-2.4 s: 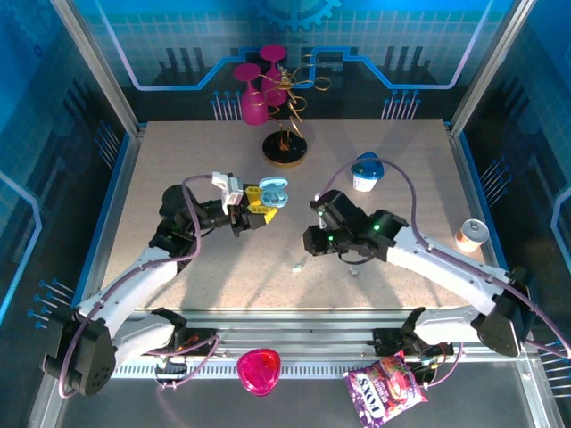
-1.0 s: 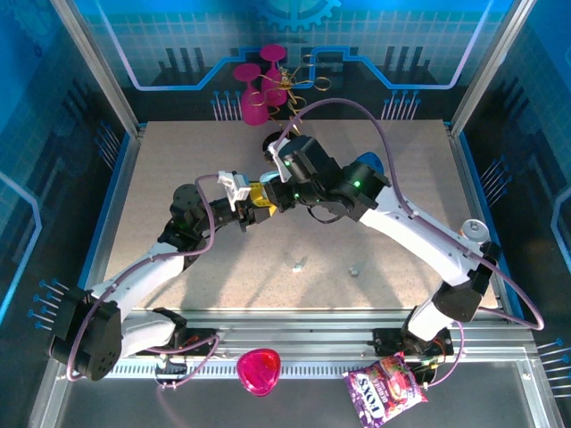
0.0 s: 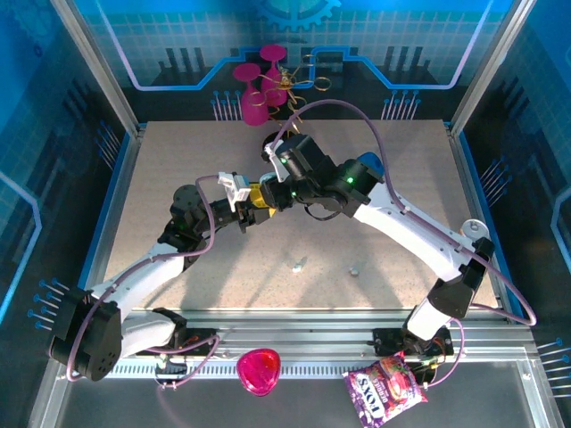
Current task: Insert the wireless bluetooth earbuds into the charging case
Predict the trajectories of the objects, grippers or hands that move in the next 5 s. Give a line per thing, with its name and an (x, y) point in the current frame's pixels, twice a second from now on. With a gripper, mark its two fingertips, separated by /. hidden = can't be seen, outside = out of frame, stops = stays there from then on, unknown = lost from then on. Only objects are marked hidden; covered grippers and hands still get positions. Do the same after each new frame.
blue charging case: (271, 186) (272, 187) (274, 192) (275, 195) (274, 196) (273, 192) (274, 187) (278, 185) (300, 181) (295, 186) (299, 186)
robot's left gripper: (273, 191)/(277, 201) (273, 191)/(277, 201) (274, 195)/(277, 206) (275, 196)/(277, 207) (274, 195)/(277, 206) (273, 188)/(276, 200) (272, 186)/(275, 197) (269, 181)/(277, 209) (257, 192)/(275, 220) (243, 198)/(267, 217) (236, 205)/(262, 220)
robot's right gripper: (266, 192)/(273, 189) (265, 190)/(281, 182) (280, 170)/(308, 161) (276, 175)/(303, 165) (283, 189)/(307, 181) (275, 195)/(285, 200) (275, 191)/(277, 193) (283, 187)/(285, 189) (303, 184)/(308, 187) (295, 187)/(300, 190) (296, 185)/(302, 189)

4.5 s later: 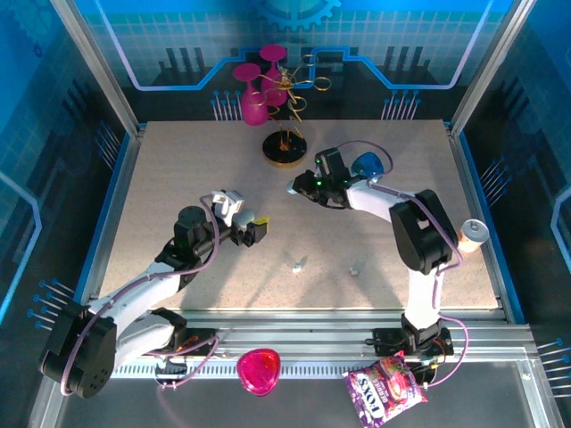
mint green charging case: (245, 218) hidden hidden hidden (255, 219) hidden hidden hidden (254, 218) (254, 217) (266, 210)
robot's left gripper: (243, 198)/(267, 217) (236, 205)/(262, 220) (218, 205)/(245, 205) (227, 211)/(253, 203) (243, 223)/(267, 213) (246, 217)/(270, 205) (219, 213)/(241, 197) (209, 215)/(230, 197) (209, 216)/(230, 199) (209, 217)/(230, 199) (206, 210)/(228, 195)
robot's right gripper: (295, 187)/(300, 190) (296, 185)/(302, 189) (303, 182)/(323, 191) (312, 199)/(340, 202) (328, 207)/(357, 210) (303, 224)/(331, 215) (257, 224)/(276, 207) (249, 222)/(261, 210) (252, 225)/(263, 214) (256, 226)/(263, 219) (264, 229)/(270, 223)

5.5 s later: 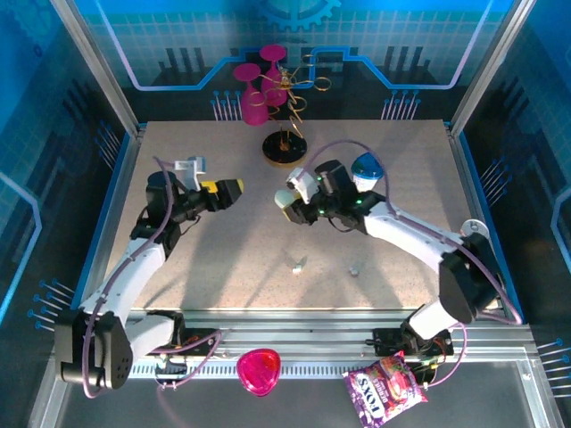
mint green charging case: (285, 199) (310, 206) (305, 215) (300, 215) (299, 214) (299, 212) (300, 211) (300, 210) (299, 210) (297, 209) (287, 203)
robot's left gripper: (220, 183)/(241, 183) (276, 192)/(284, 218) (299, 204)/(297, 236) (302, 209)/(299, 231) (303, 211)/(300, 227) (303, 209)/(300, 227) (303, 210)/(300, 223) (302, 209)/(300, 220) (300, 210)/(299, 221) (299, 212)/(297, 224) (288, 205)/(288, 218)
robot's right gripper: (286, 210)/(292, 204) (314, 217)/(318, 209) (311, 227)/(313, 216) (306, 226)/(307, 216) (306, 226)/(307, 216) (305, 223)/(305, 213) (306, 222)/(306, 212) (306, 226)/(308, 206) (310, 211)/(316, 191) (313, 211)/(326, 179) (340, 203)/(366, 192)

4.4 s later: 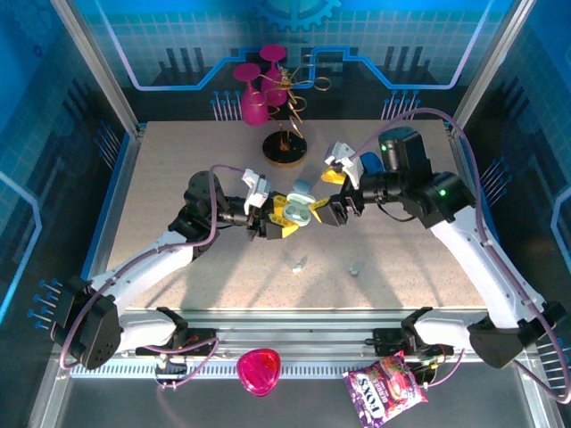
mint green charging case: (299, 210) (288, 204) (285, 204) (285, 205) (284, 206) (283, 206) stops
robot's left gripper: (300, 212)/(298, 224) (290, 206)/(289, 218) (286, 206)/(285, 219) (286, 207)/(285, 220) (285, 208)/(285, 221) stops
robot's right gripper: (312, 206)/(323, 179) (337, 201)/(362, 185) (347, 241)/(367, 245) (340, 260)/(355, 265) (331, 269)/(346, 273) (336, 269)/(353, 273) (305, 261)/(321, 264) (290, 261)/(304, 264) (285, 262)/(298, 265) (281, 263)/(293, 266) (284, 266)/(292, 268)

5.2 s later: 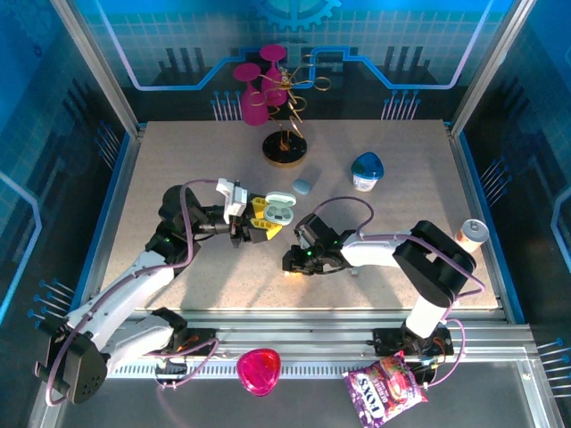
mint green charging case: (279, 209) (279, 209) (279, 207) (283, 201) (287, 196) (291, 196) (299, 197) stops
mint green earbud: (287, 272) (288, 271) (289, 265) hidden hidden hidden hidden hidden hidden hidden (297, 199)
robot's left gripper: (281, 211)/(281, 223) (281, 211)/(281, 224) (281, 210)/(281, 222) (282, 204)/(285, 215) (287, 199)/(290, 209) (292, 202)/(295, 211) (302, 203)/(305, 213) (304, 204)/(307, 214) (304, 203)/(307, 213) (304, 200)/(308, 210) (302, 198)/(306, 208)
robot's right gripper: (285, 268)/(290, 269) (286, 267)/(291, 268) (288, 260)/(292, 261) (314, 243)/(319, 244) (331, 221)/(336, 221) (319, 209)/(323, 210) (302, 200)/(307, 201) (297, 198)/(302, 199) (296, 198)/(302, 199) (297, 197)/(308, 198) (324, 197)/(338, 196)

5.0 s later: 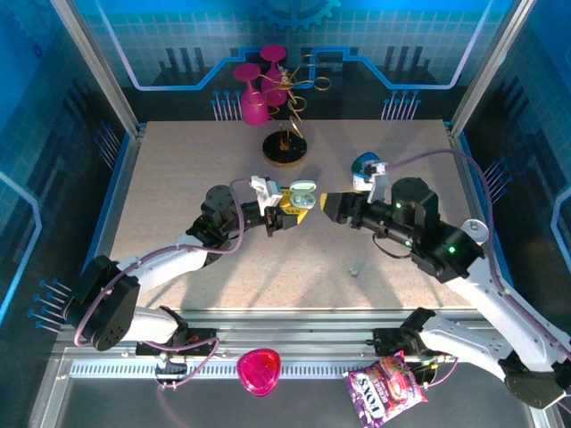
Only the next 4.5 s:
robot's right gripper: (323, 196)/(337, 196) (352, 233)/(366, 239) (344, 257)/(358, 265) (344, 265)/(358, 274) (341, 264)/(355, 272) (342, 263)/(353, 270) (342, 260)/(351, 265) (339, 258)/(350, 263) (336, 259)/(348, 264) (335, 262)/(347, 266)

